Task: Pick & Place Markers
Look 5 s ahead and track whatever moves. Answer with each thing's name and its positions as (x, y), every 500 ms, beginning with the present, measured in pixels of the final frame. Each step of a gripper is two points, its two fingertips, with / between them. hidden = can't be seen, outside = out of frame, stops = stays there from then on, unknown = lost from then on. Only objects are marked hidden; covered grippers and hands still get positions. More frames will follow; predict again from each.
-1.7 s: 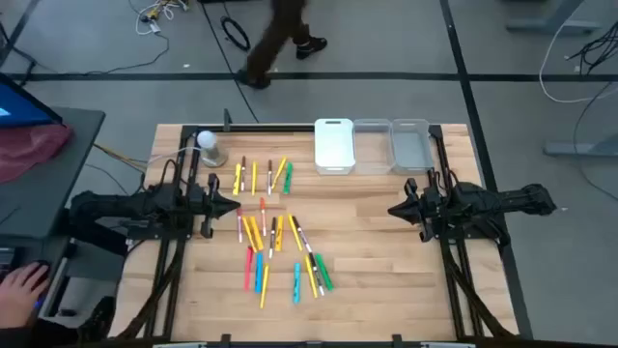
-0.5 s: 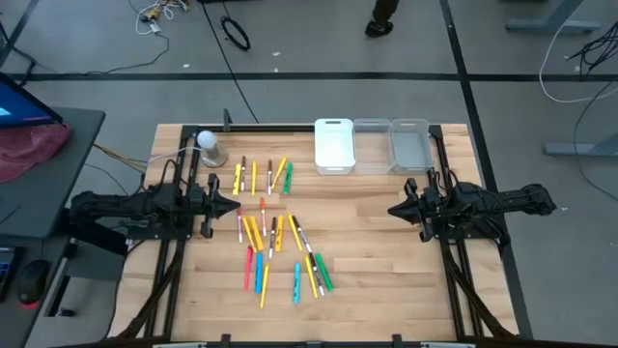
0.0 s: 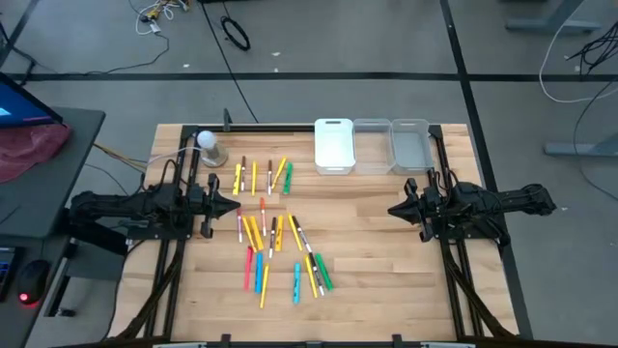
yellow highlighter: (238, 179) (238, 179) (238, 179) (238, 179) (238, 179) (238, 179) (237, 179) (241, 181) (266, 191) (290, 202) (326, 211)
robot's left gripper: (241, 205)/(241, 206) (241, 205)/(241, 206) (242, 195)/(242, 195) (245, 183)/(246, 184) (228, 182)/(238, 186) (234, 188)/(244, 190) (230, 189)/(239, 191) (229, 188)/(233, 189) (250, 188)/(254, 190) (284, 211)/(286, 215) (323, 218)/(325, 223)

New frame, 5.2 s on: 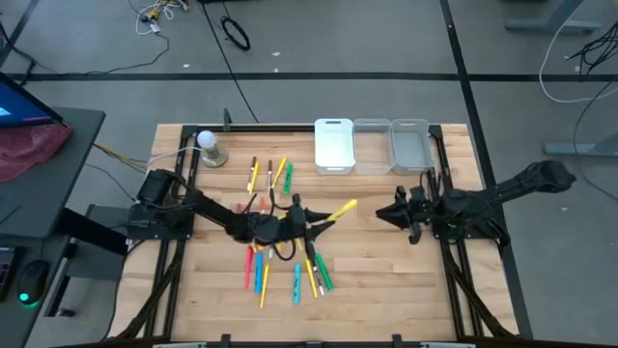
yellow highlighter: (342, 211) (346, 210) (345, 212) (347, 205) (354, 184) (362, 162) (365, 148) (361, 150) (356, 151) stops
robot's left gripper: (334, 216)/(335, 221) (337, 215)/(339, 221) (337, 215)/(338, 220) (336, 215)/(339, 224) (331, 218)/(335, 231) (331, 219)/(335, 230) (331, 219)/(335, 230) (331, 219)/(335, 230) (331, 219)/(335, 230) (323, 214)/(328, 226) (270, 221)/(278, 231)
robot's right gripper: (376, 216)/(375, 213) (358, 223)/(356, 208) (342, 220)/(342, 207) (342, 215)/(342, 211) (358, 158)/(360, 156) (367, 141)/(369, 140) (363, 145)/(365, 145) (362, 146)/(366, 144) (367, 133)/(372, 130) (356, 185)/(357, 182) (358, 250)/(358, 250)

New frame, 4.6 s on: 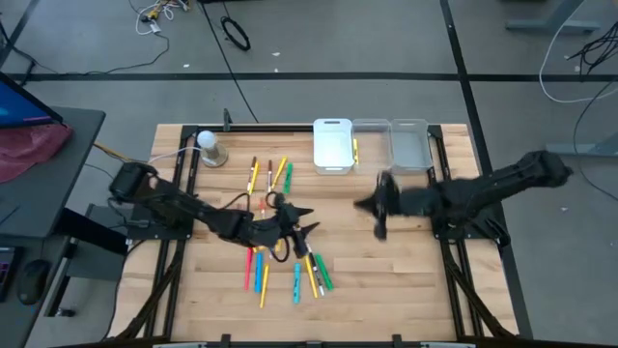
white marker with pink cap: (239, 223) (239, 223) (239, 223) (239, 223) (239, 223) (238, 221) (224, 216) (265, 219) (326, 157) (334, 139) hidden
robot's left gripper: (313, 210)/(319, 222) (259, 226)/(268, 234) (242, 235)/(253, 239) (236, 229)/(248, 233) (233, 230)/(243, 232) (231, 231)/(237, 232) (222, 228)/(224, 228) (260, 218)/(262, 219) (328, 164)/(329, 165) (323, 148)/(325, 149) (329, 152)/(331, 152)
robot's right gripper: (354, 205)/(354, 204) (358, 250)/(358, 250) (352, 248)/(353, 241) (352, 248)/(352, 240) (351, 248)/(352, 240) (351, 248)/(352, 240) (351, 245)/(352, 237) (351, 239)/(352, 231) (364, 260)/(365, 252) (362, 254)/(363, 246) (361, 251)/(362, 242)

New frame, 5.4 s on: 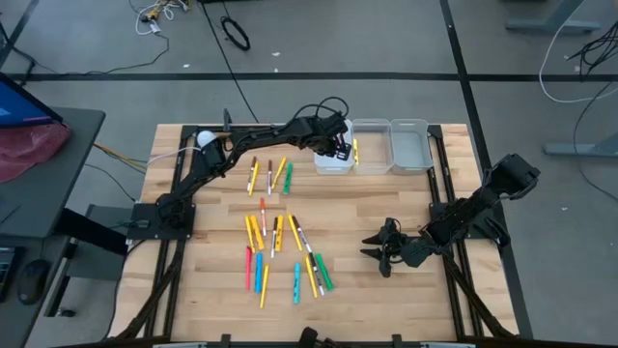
robot's left gripper: (330, 150)/(332, 151) (329, 150)/(331, 151) (331, 154)/(336, 156) (320, 164)/(324, 169) (296, 211)/(298, 216) (271, 220)/(271, 220) (297, 230)/(297, 231) (309, 263)/(309, 264) (275, 257)/(275, 258) (270, 247)/(270, 248) (270, 246)/(271, 247)
robot's right gripper: (361, 251)/(362, 242) (361, 251)/(362, 242) (361, 251)/(362, 242) (359, 252)/(361, 243) (358, 253)/(359, 244) (358, 253)/(359, 244) (354, 251)/(354, 243) (334, 256)/(336, 245) (312, 278)/(314, 265) (307, 287)/(311, 278) (310, 281)/(313, 271)

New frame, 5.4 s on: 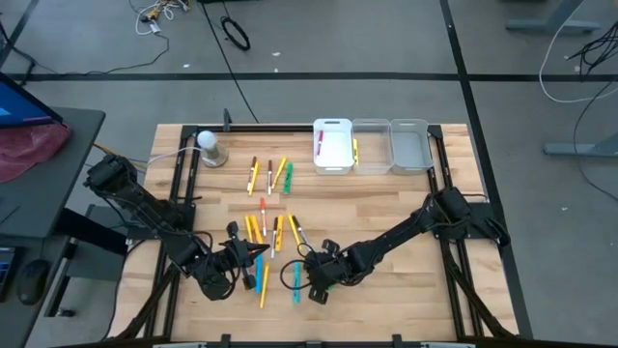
thin yellow marker: hidden hidden (313, 267) hidden (362, 251) (362, 251) (362, 251) (362, 251) hidden hidden hidden
white marker with black cap: hidden hidden hidden (358, 246) (346, 256) (331, 264) (319, 267) (310, 269) (315, 268) stops
green highlighter: (324, 272) hidden hidden (366, 245) (354, 255) (338, 264) (325, 266) (316, 269) (322, 268) stops
light blue highlighter: (296, 283) (290, 284) (284, 285) (275, 286) stops
robot's right gripper: (308, 277)/(311, 267) (306, 272)/(308, 264) (306, 269)/(306, 268) (356, 240)/(357, 239) (363, 247)/(363, 247) (361, 245)/(361, 245) (357, 250)/(363, 243) (358, 252)/(362, 247) (361, 239)/(362, 238) (400, 183)/(401, 183) (408, 151)/(409, 151)

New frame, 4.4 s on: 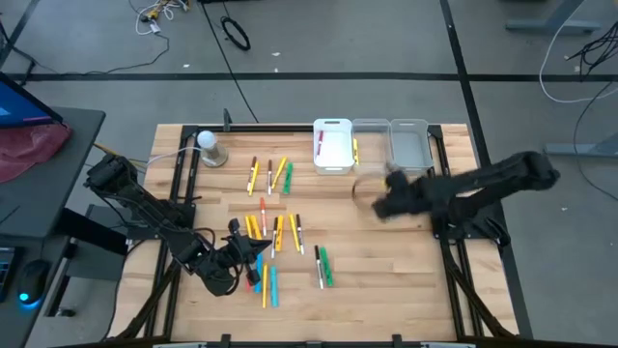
robot's left gripper: (272, 242)/(273, 243) (272, 242)/(273, 243) (272, 242)/(273, 242) (272, 242)/(273, 242) (273, 242)/(273, 243) (274, 235)/(275, 236) (280, 202)/(280, 202) (282, 196)/(282, 196) (276, 181)/(277, 181) (270, 163)/(271, 164) (287, 180)/(288, 180)
robot's right gripper: (392, 193)/(393, 193) (408, 153)/(408, 153) (399, 149)/(401, 149) (399, 141)/(405, 140) (380, 158)/(382, 156) (351, 234)/(351, 234) (344, 226)/(345, 221) (346, 203)/(352, 190) (362, 162)/(372, 149) (361, 178)/(368, 168) (361, 196)/(366, 187)

